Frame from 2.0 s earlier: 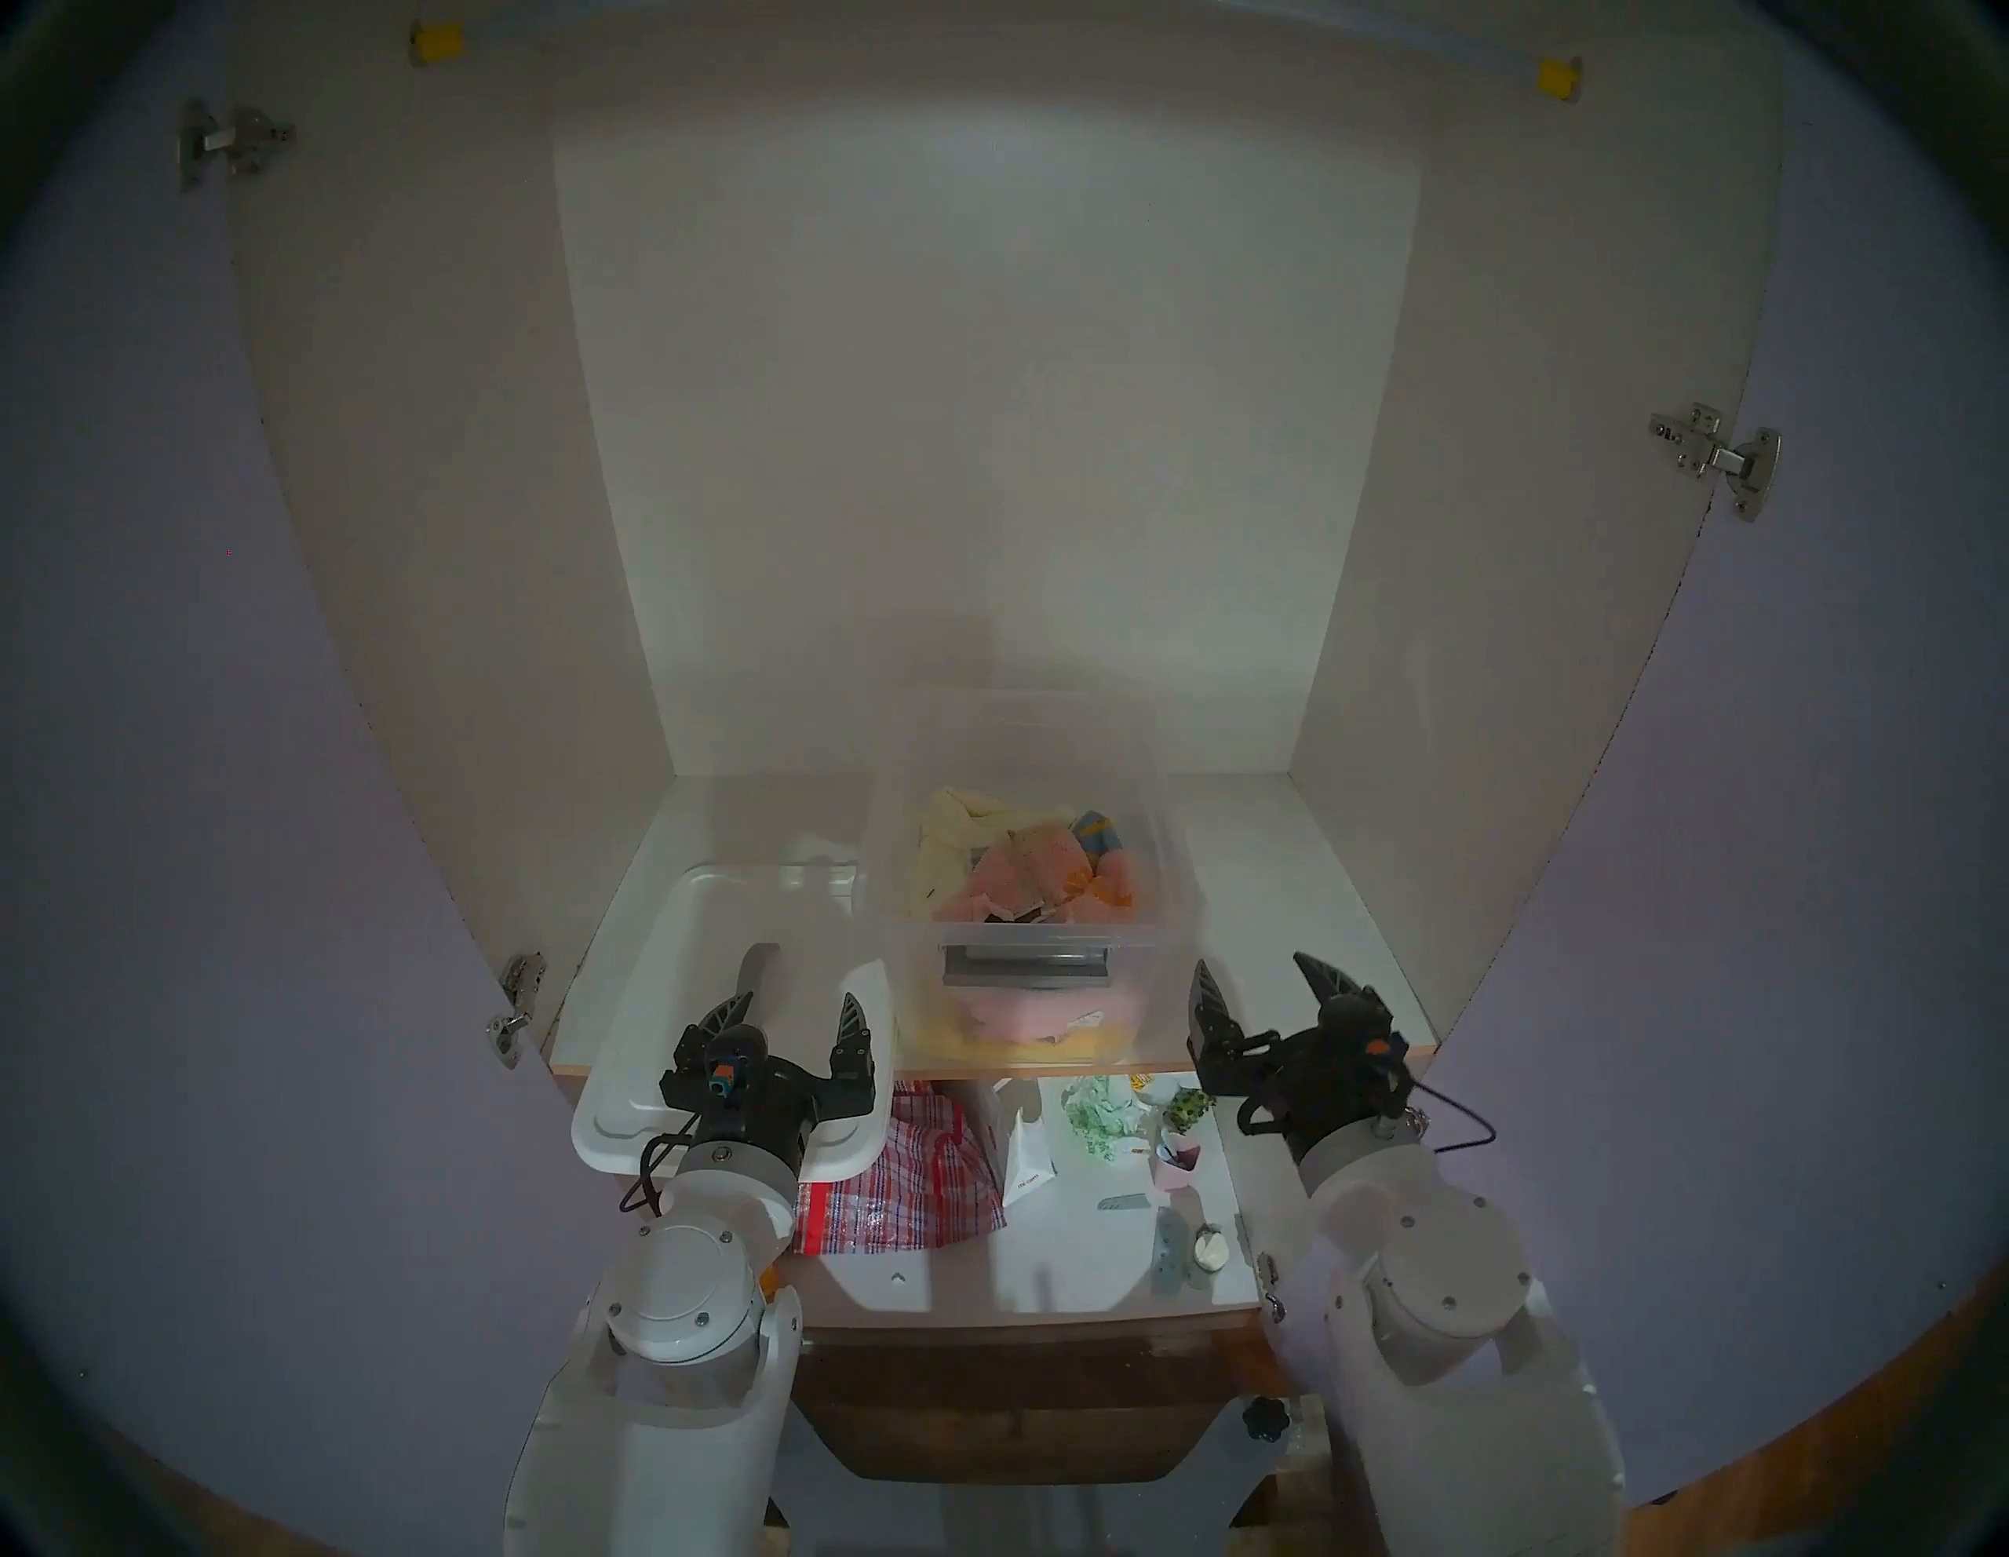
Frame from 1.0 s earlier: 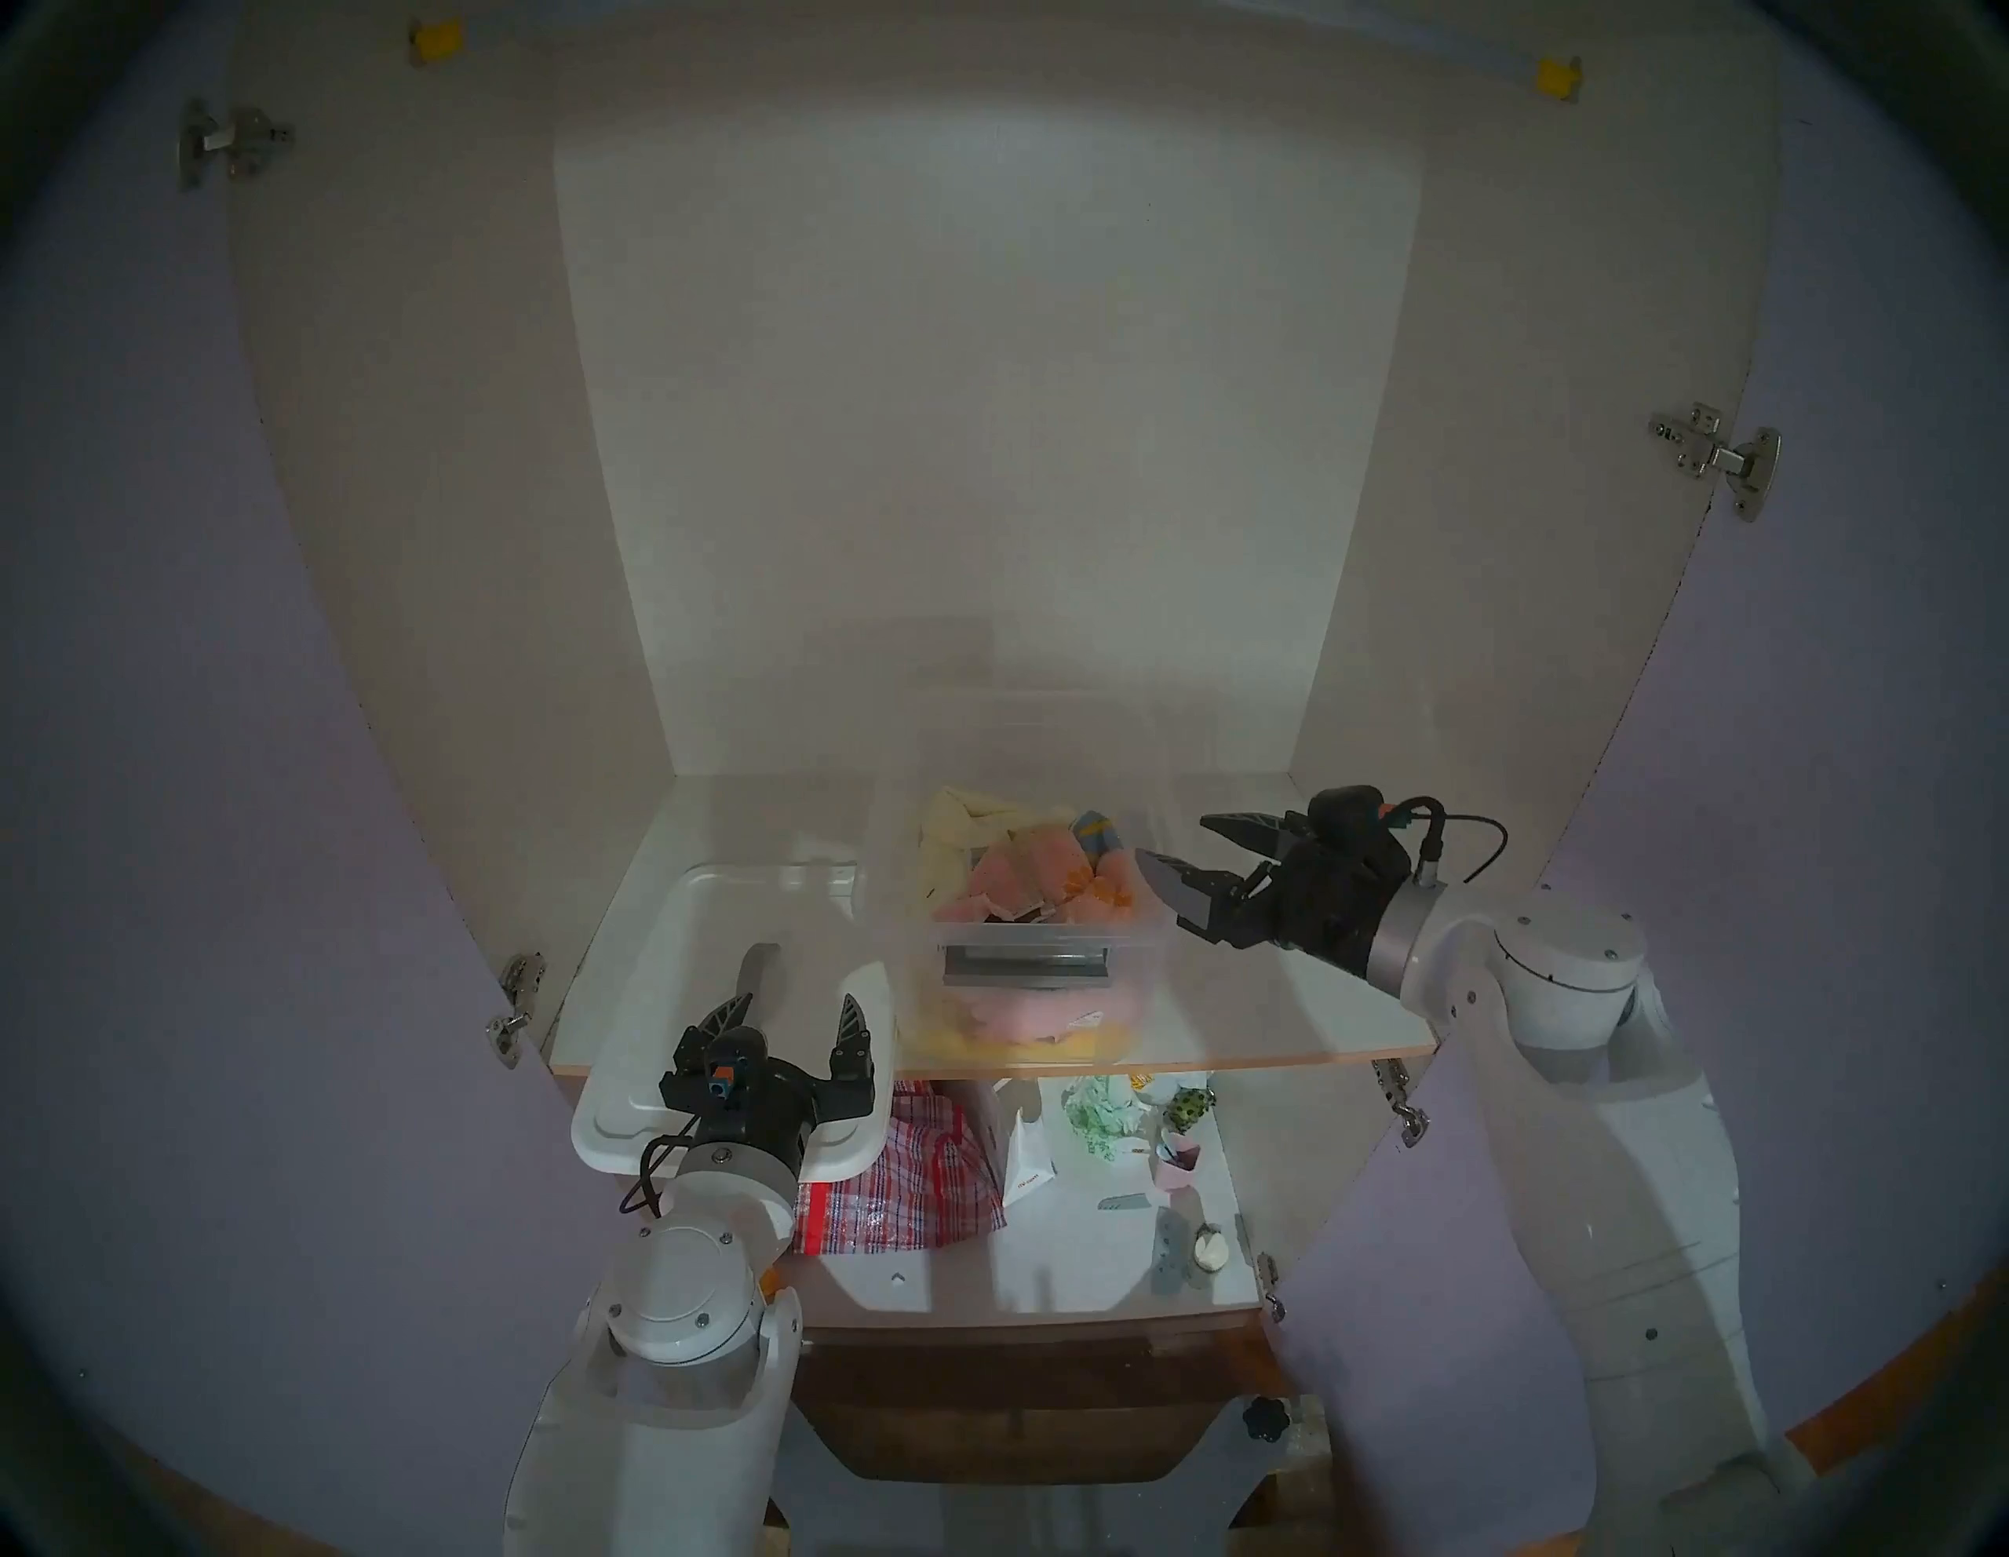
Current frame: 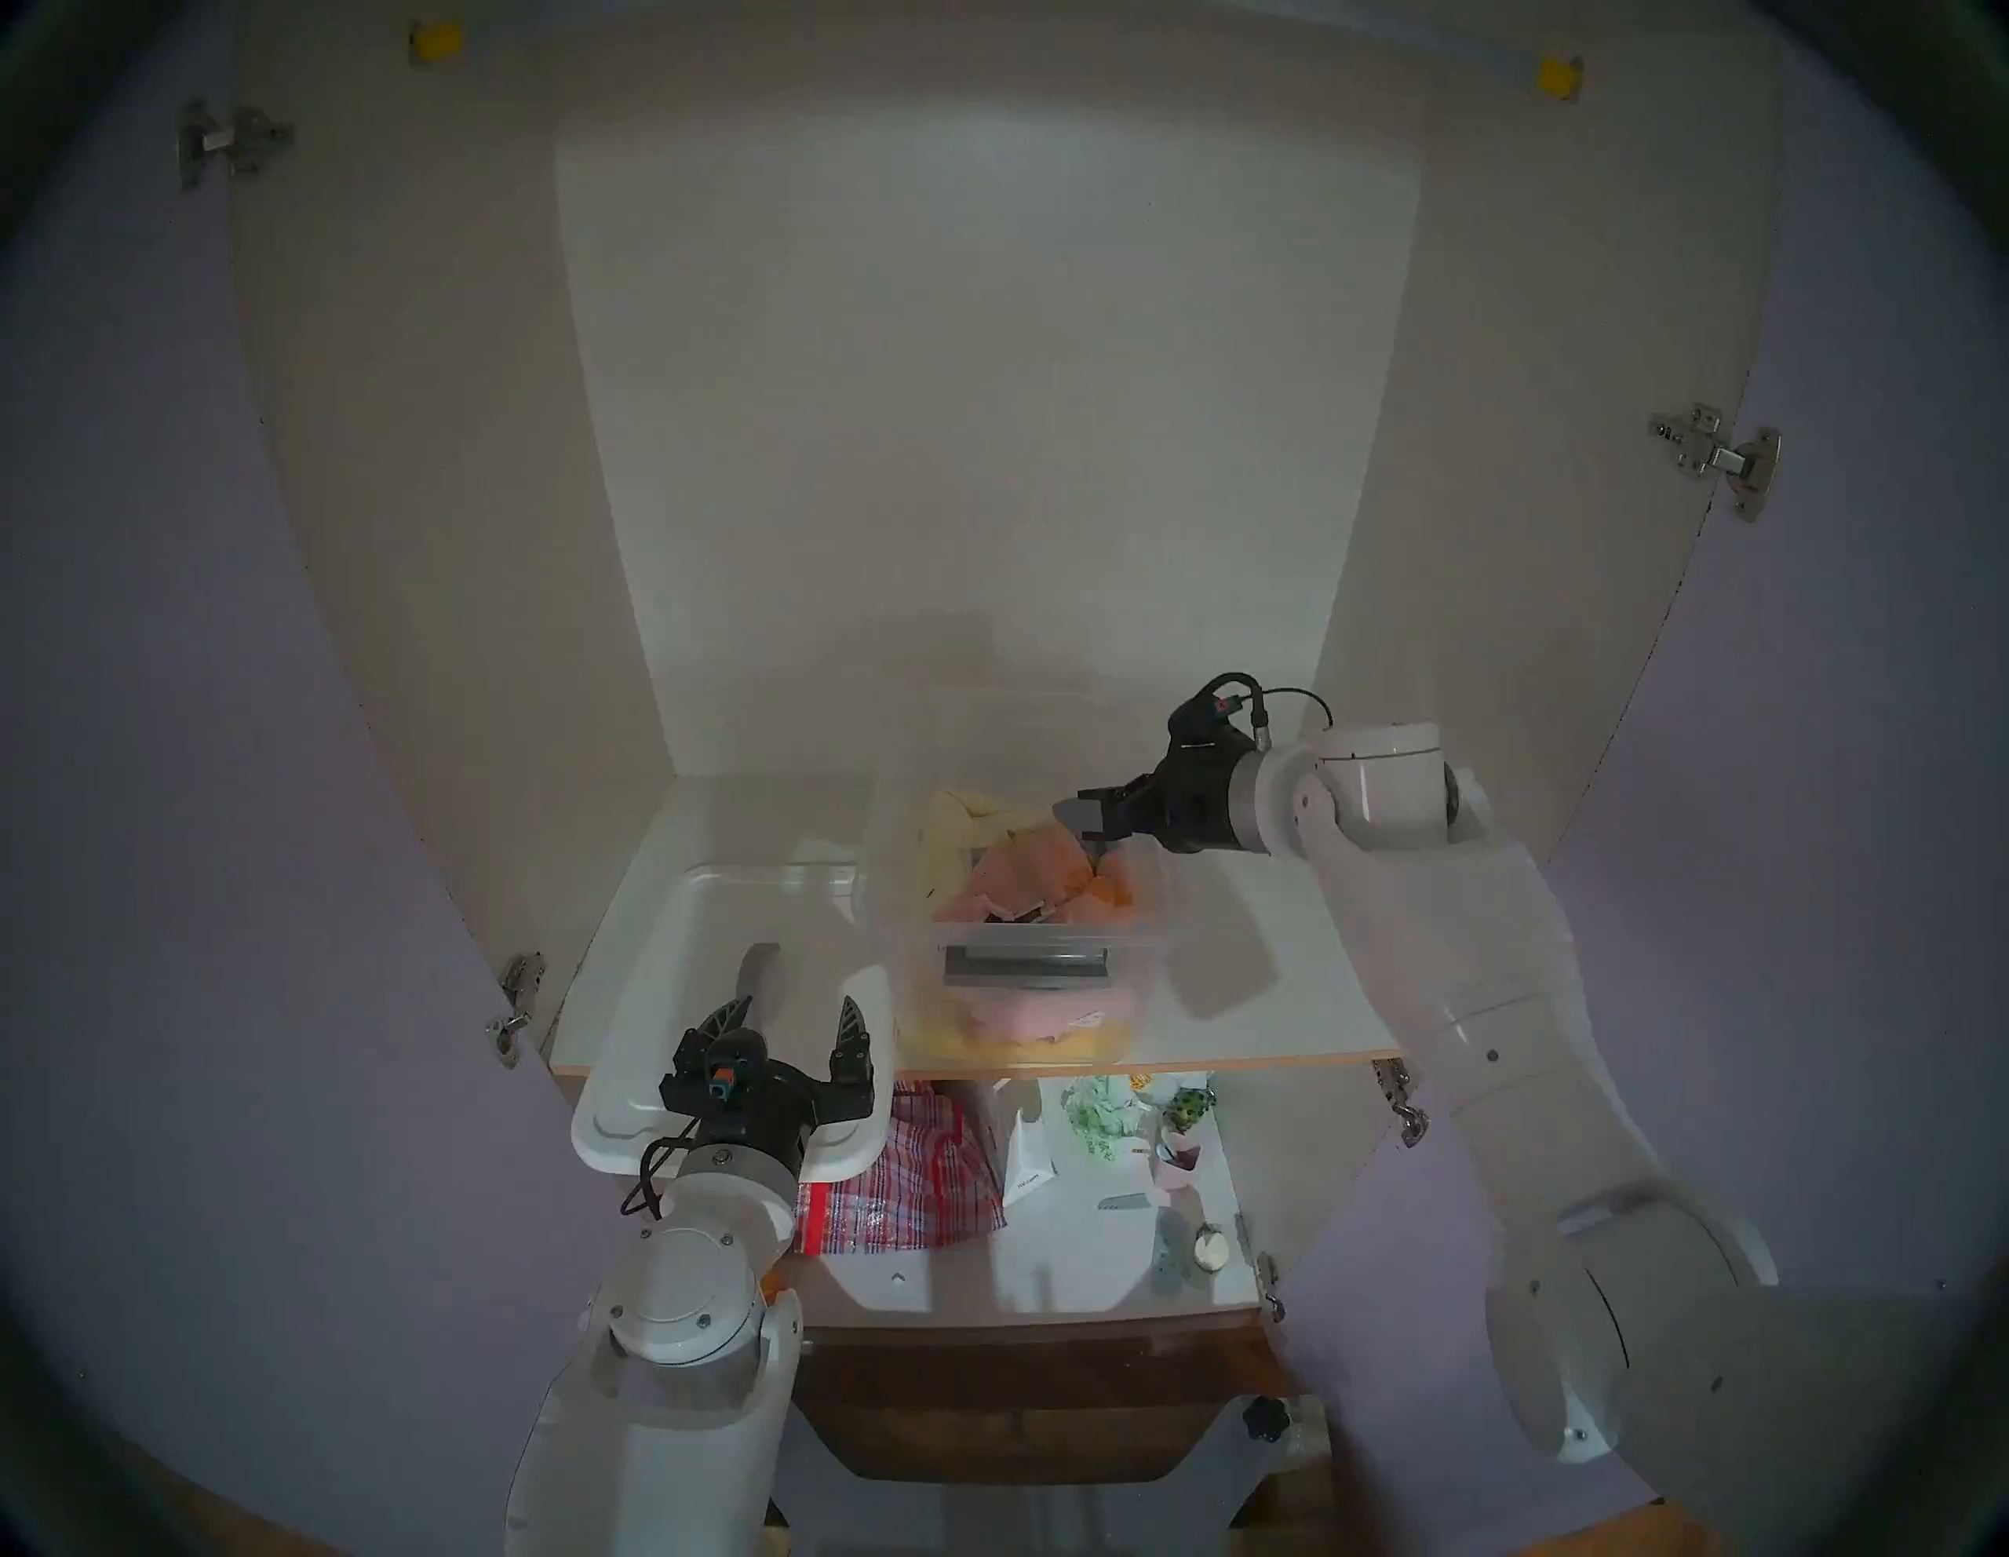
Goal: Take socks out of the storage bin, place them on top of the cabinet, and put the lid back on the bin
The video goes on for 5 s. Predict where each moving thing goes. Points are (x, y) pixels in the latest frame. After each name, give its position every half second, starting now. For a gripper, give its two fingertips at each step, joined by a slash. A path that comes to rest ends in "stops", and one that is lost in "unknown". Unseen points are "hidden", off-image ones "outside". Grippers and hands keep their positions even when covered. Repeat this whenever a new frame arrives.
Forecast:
black sock: (1020, 939) (1020, 939) (1020, 939) (1023, 951) (1023, 951) (1023, 951) (1023, 951) (1022, 942) (1016, 910) (1014, 860) (1067, 744)
robot's right gripper: (1114, 798)/(1054, 811) (1075, 859)/(1019, 879) (1051, 875)/(1005, 919) (1034, 923)/(996, 972) (1083, 879)/(1039, 923) (1076, 916)/(1030, 959) (1067, 905)/(1020, 949) (1037, 940)/(1035, 942) (1046, 878)/(1044, 879) (1041, 808)/(1039, 809) (1077, 661)/(1075, 662)

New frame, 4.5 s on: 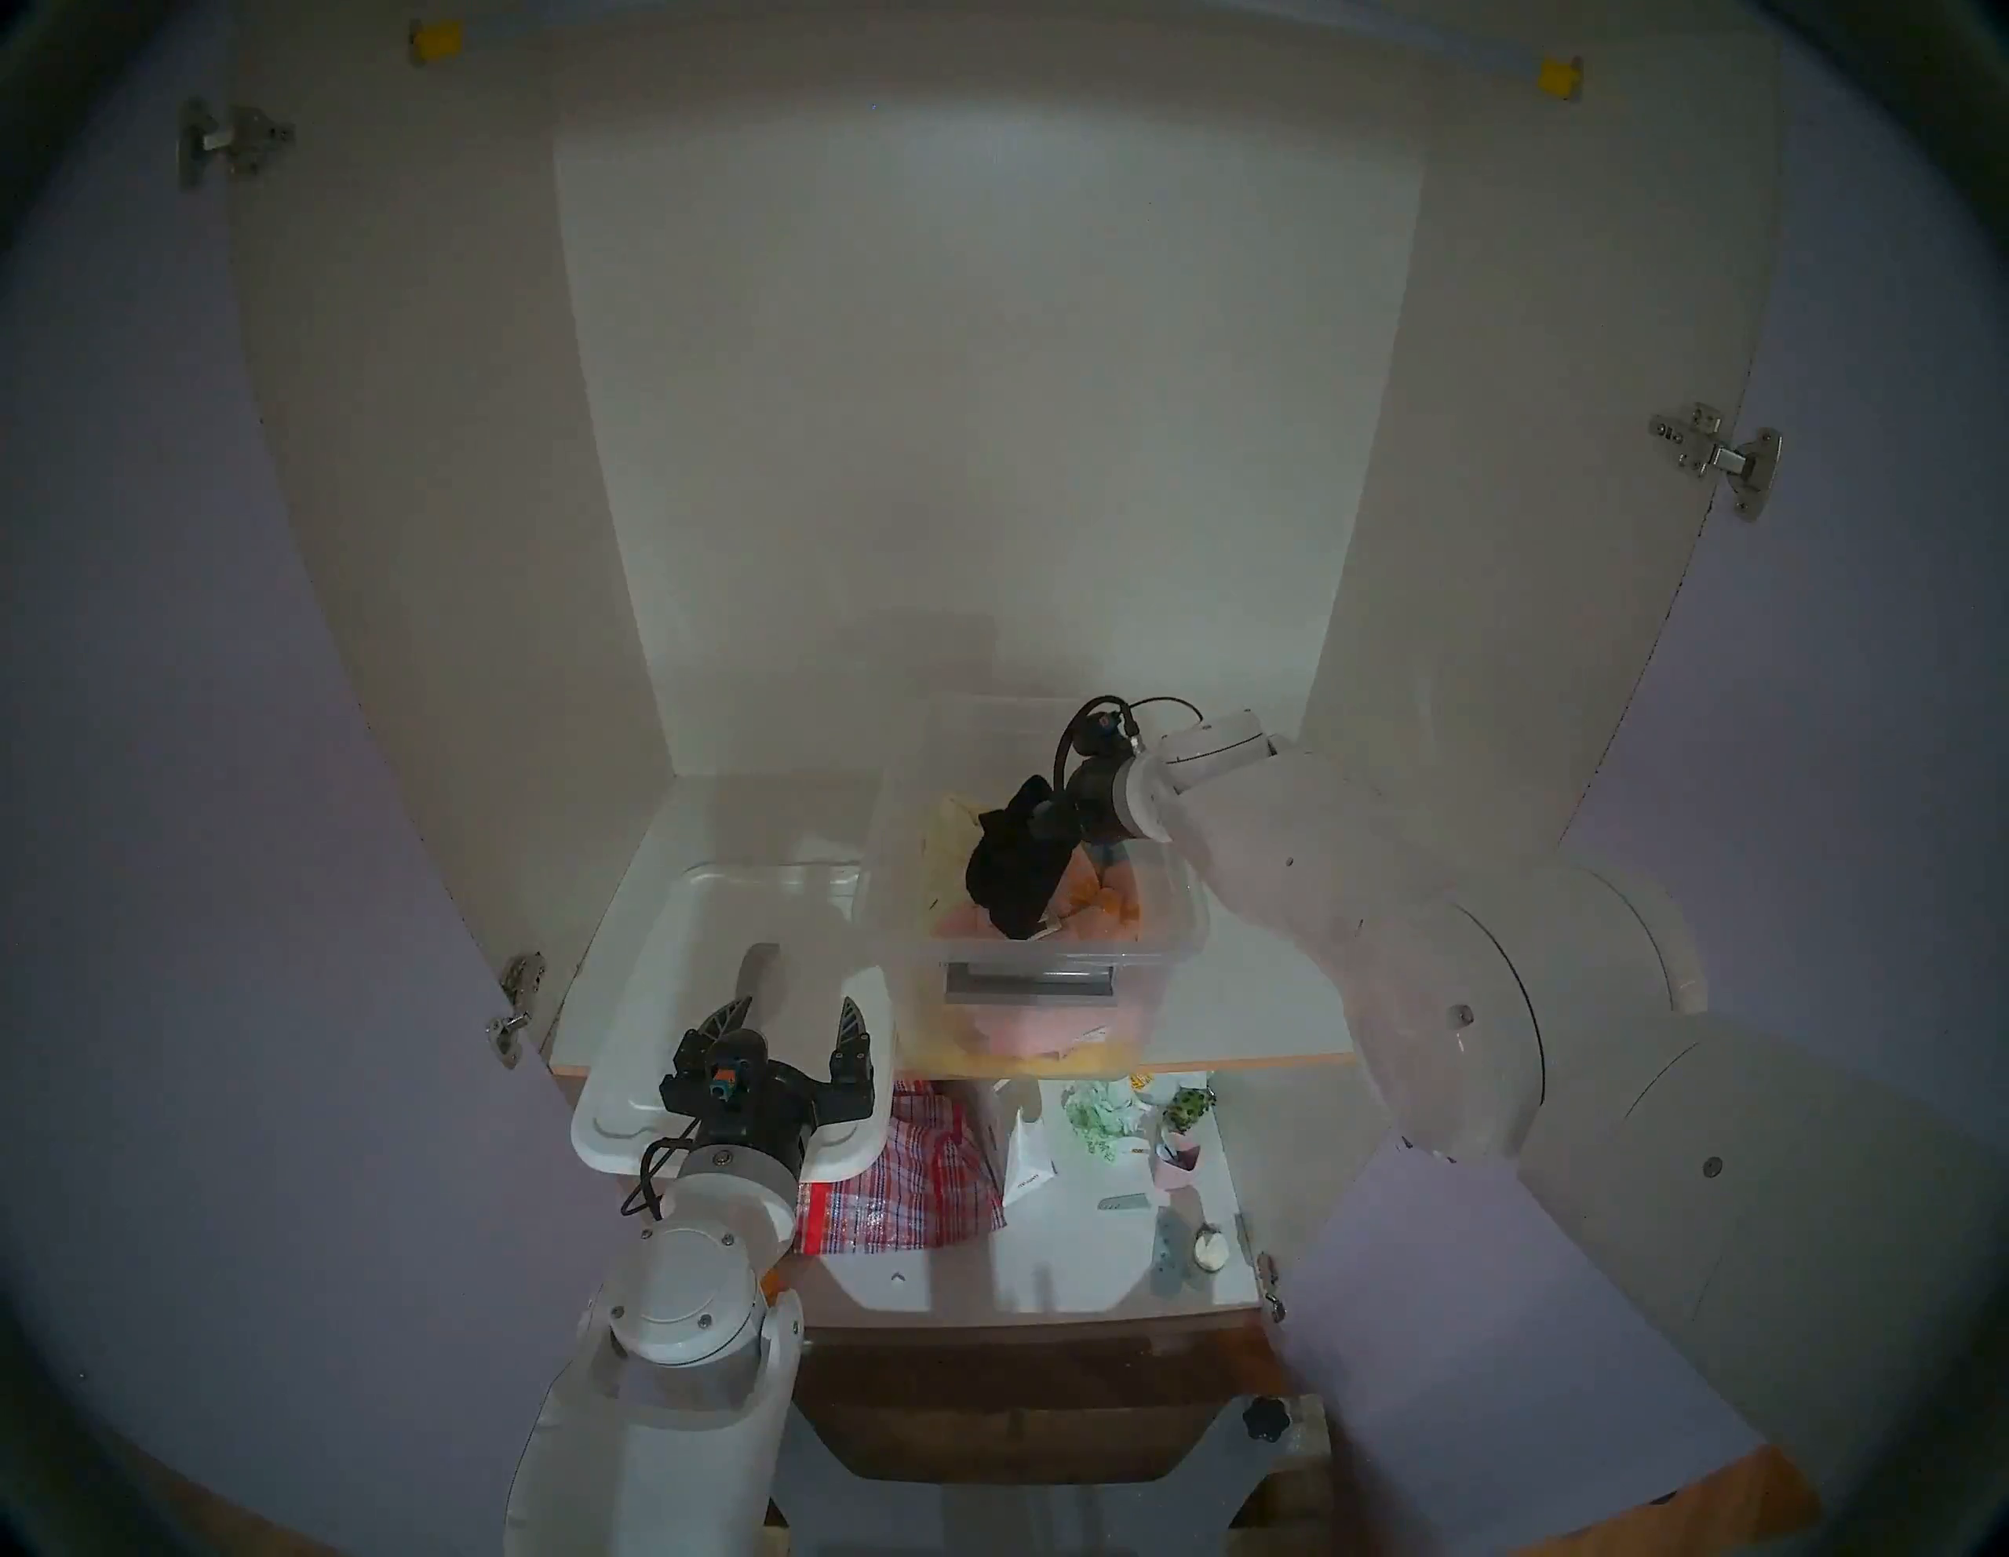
black sock: (1014, 860) (1067, 744) (1121, 628) (1261, 656) (1292, 746) (1292, 849) (1295, 877) (1300, 911) stops
robot's right gripper: (1041, 808)/(1039, 809) (1077, 661)/(1075, 662) (1166, 580)/(1163, 581) (1345, 586)/(1343, 586) (1331, 742)/(1328, 742) (1328, 810)/(1326, 810) (1321, 814)/(1319, 814) (1366, 805)/(1298, 804) (1364, 786)/(1295, 786) stops

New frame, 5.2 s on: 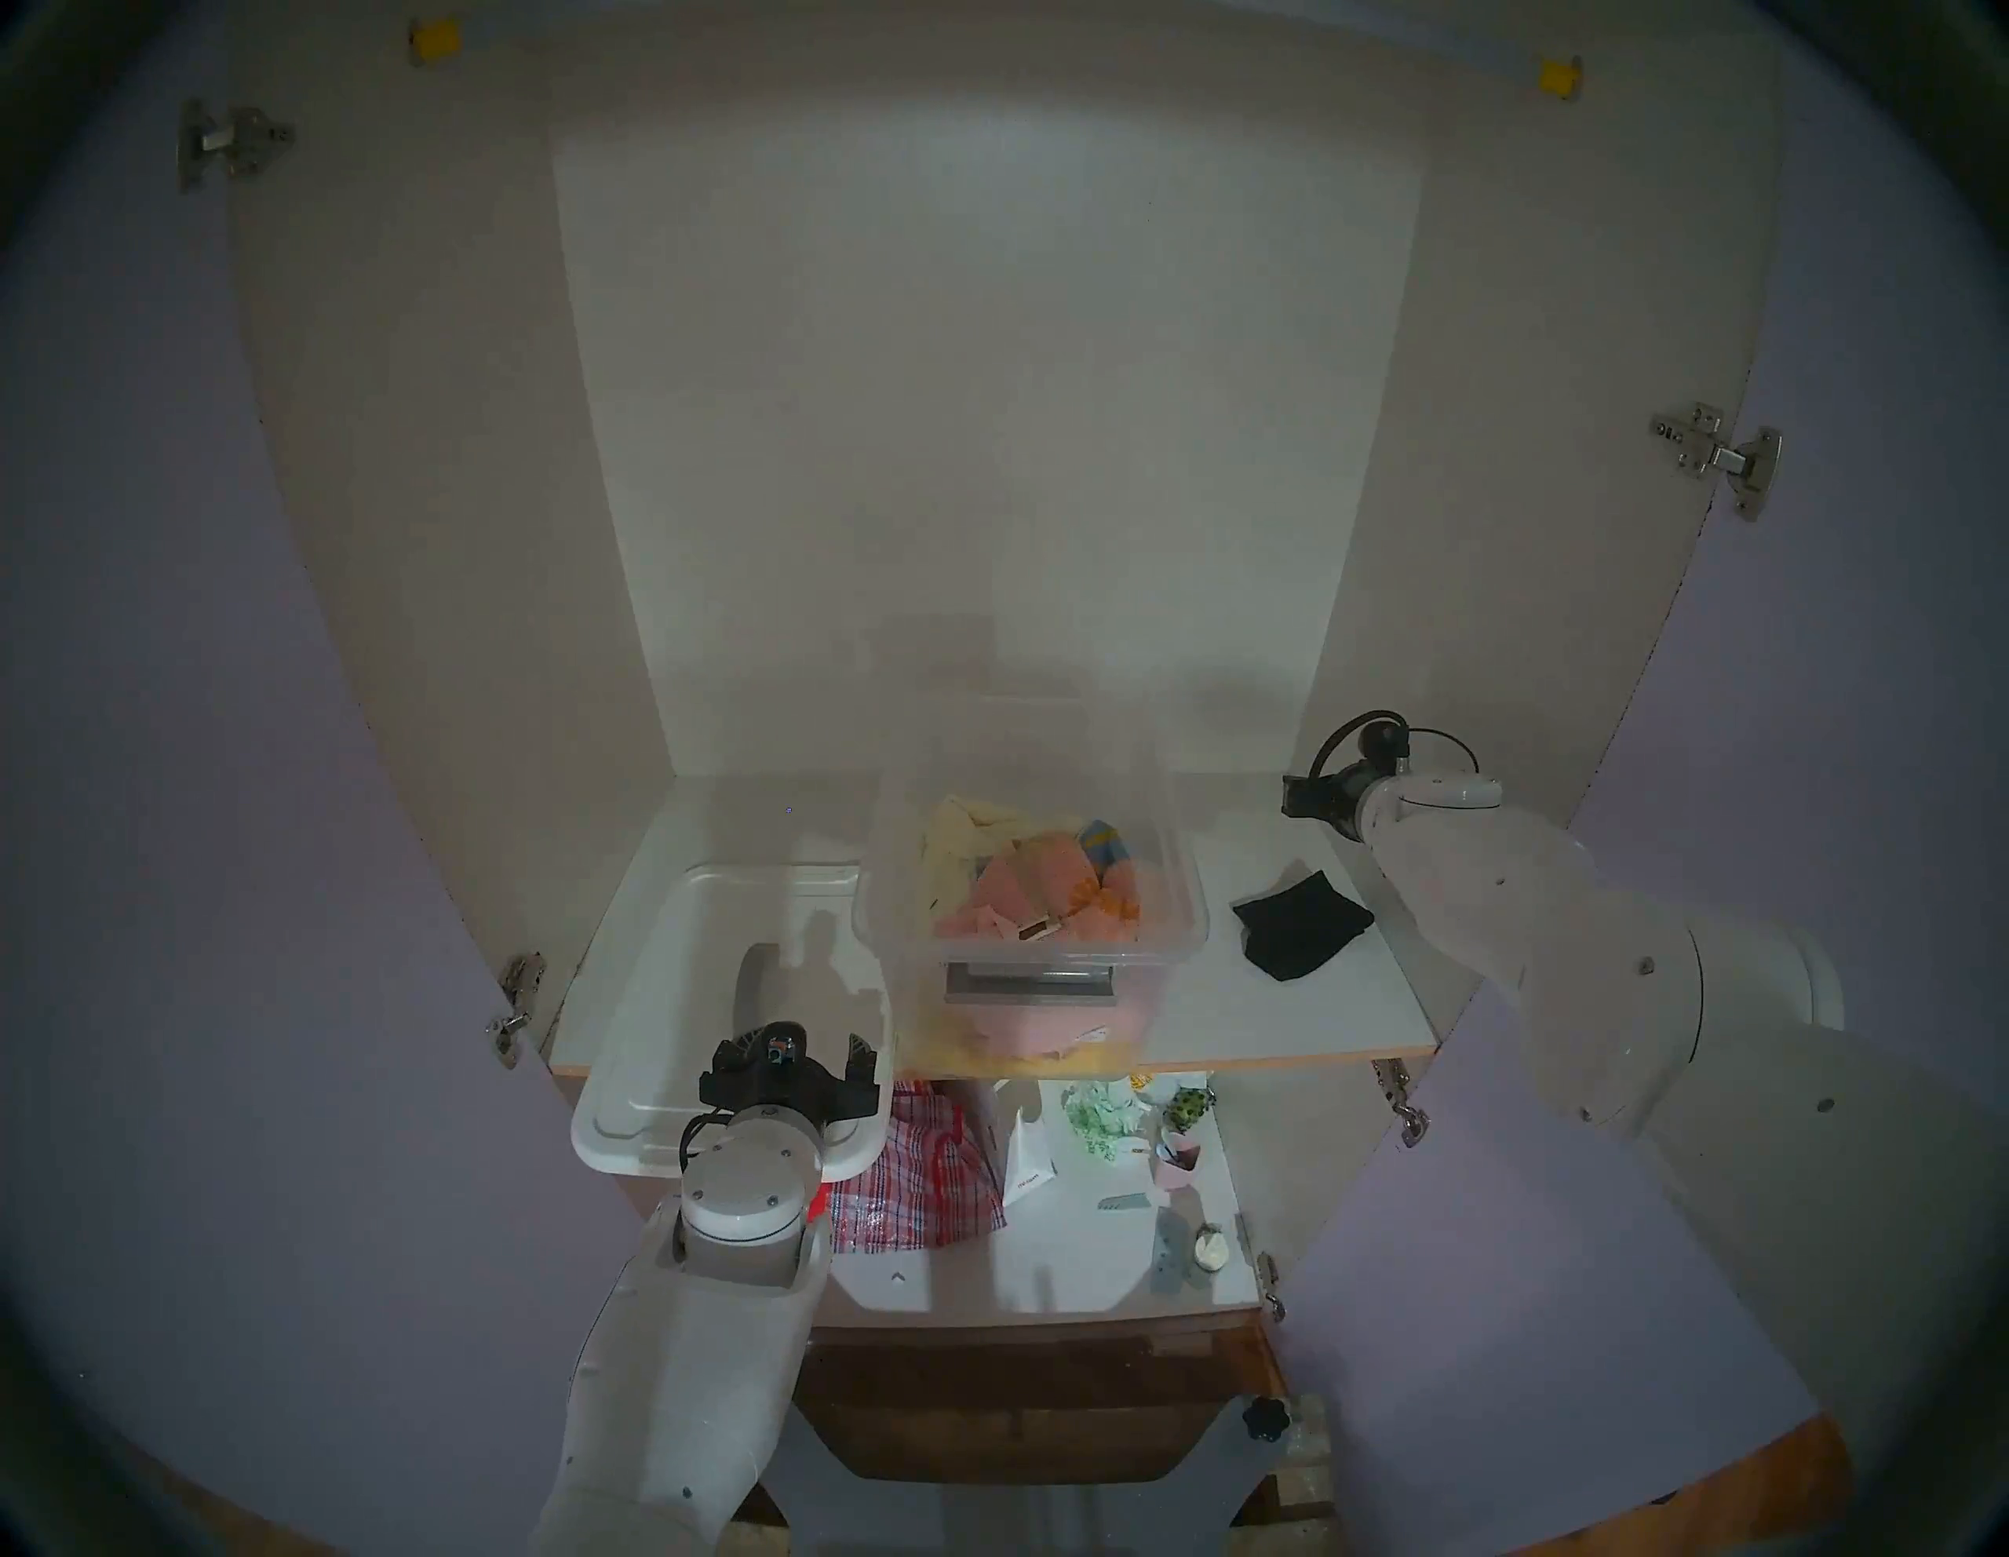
white lid with grey handle: (741, 1014) (741, 1014) (741, 1014) (741, 1014) (739, 1007) (734, 991) (728, 974) (724, 922) (727, 830) (728, 748) (721, 696)
robot's left gripper: (770, 1033)/(850, 1038) (743, 909)/(823, 911) (719, 954)/(796, 963) (719, 983)/(794, 988) (714, 1004)/(789, 1008) (745, 1007)/(757, 1008) (738, 969)/(750, 970) (740, 907)/(751, 909) (750, 837)/(759, 840) (762, 761)/(771, 766) (735, 682)/(743, 686)

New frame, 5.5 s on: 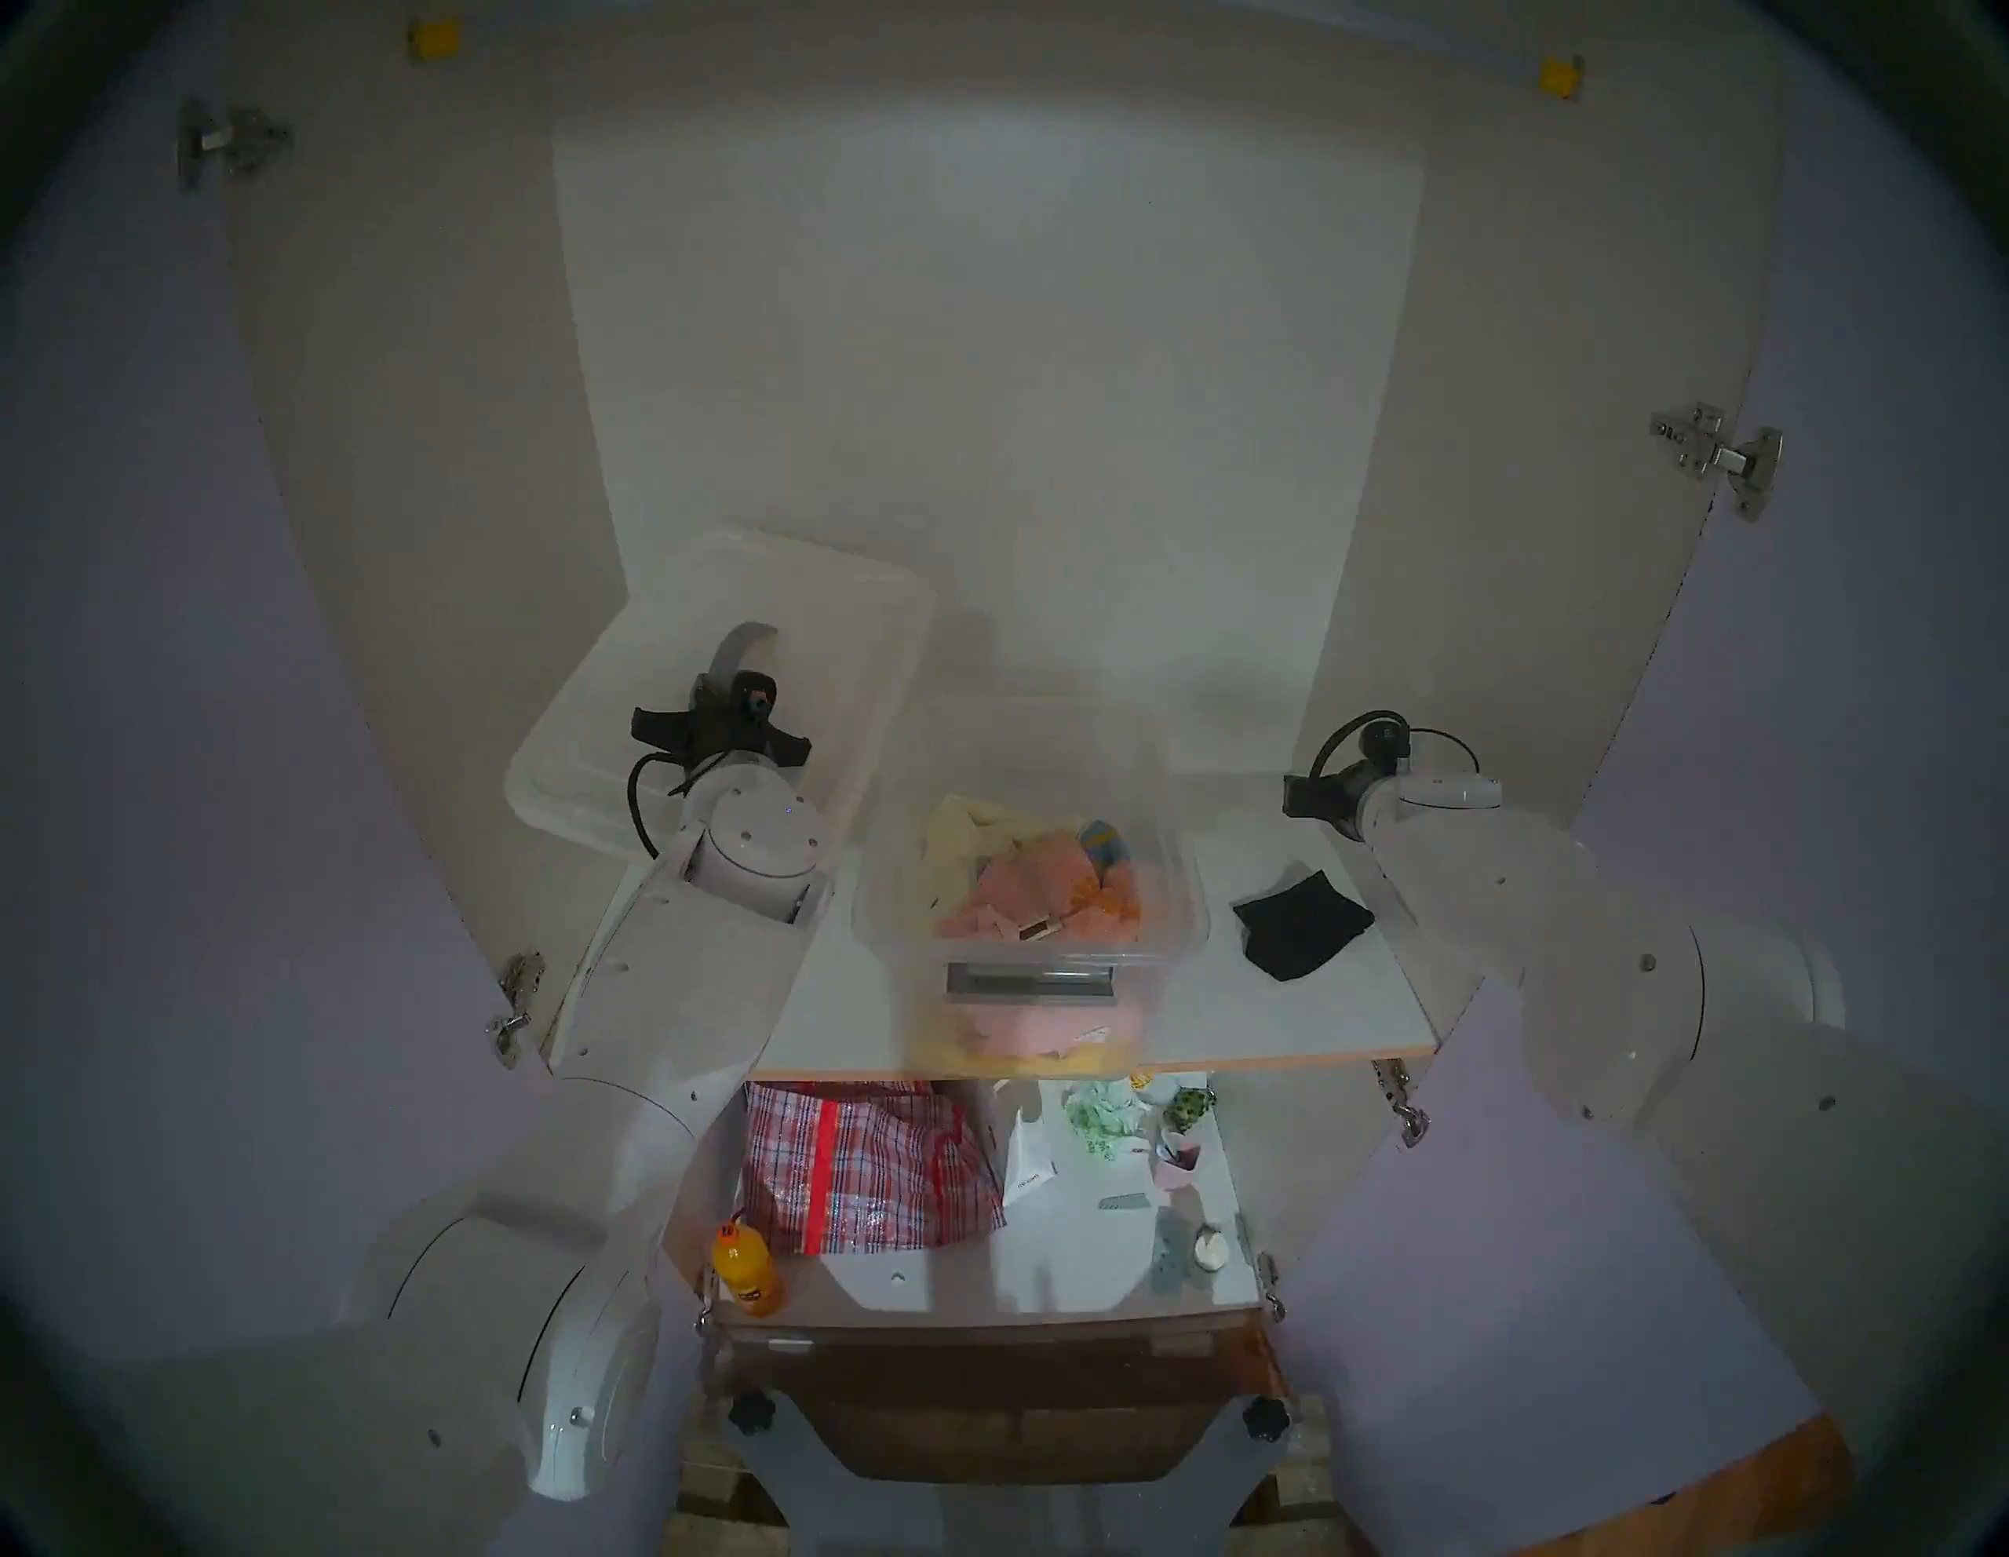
white lid with grey handle: (725, 700) (829, 719) (965, 784) (996, 798) (1000, 799) (1004, 800) (1004, 816) (1036, 832) stops
robot's left gripper: (704, 679)/(712, 680) (809, 679)/(816, 680) (944, 738)/(952, 739) (954, 815)/(960, 816) (1004, 741)/(1010, 741) (989, 762)/(995, 762) (980, 789)/(986, 788) (1017, 809)/(1022, 807) (1006, 752)/(1085, 735) (957, 631)/(1045, 625) (871, 626)/(967, 615)

